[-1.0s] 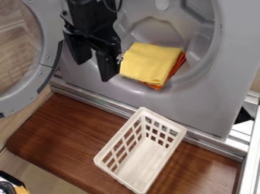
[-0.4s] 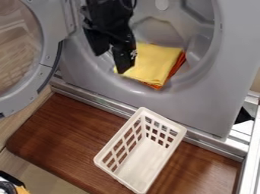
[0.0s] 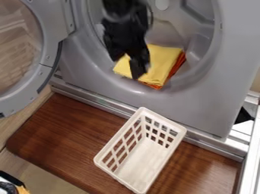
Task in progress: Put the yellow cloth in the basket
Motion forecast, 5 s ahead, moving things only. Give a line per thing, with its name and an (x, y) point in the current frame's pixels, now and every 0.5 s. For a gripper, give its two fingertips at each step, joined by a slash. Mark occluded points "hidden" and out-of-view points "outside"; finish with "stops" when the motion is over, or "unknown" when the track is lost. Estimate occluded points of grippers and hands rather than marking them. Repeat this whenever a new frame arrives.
yellow cloth: (149, 64) (150, 63) (151, 63) (150, 63) (149, 63) (149, 64) (147, 63) (145, 59) (145, 70) (146, 99) (137, 135)
black robot gripper: (117, 58)/(139, 77) (129, 74)/(149, 92) (138, 74)/(157, 90) (143, 68)/(161, 84) (148, 66)/(162, 79) (152, 74)/(159, 79) (149, 69)/(153, 71) (141, 49)/(145, 51) (138, 50)/(142, 52) (139, 76)/(144, 79) (134, 113)/(139, 116)

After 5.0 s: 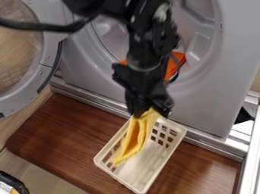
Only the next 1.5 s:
yellow cloth: (137, 135) (140, 142) (143, 148) (146, 155)
black robot gripper: (134, 113)/(139, 116) (136, 116)/(147, 124) (137, 119)/(155, 131) (139, 121)/(163, 139)

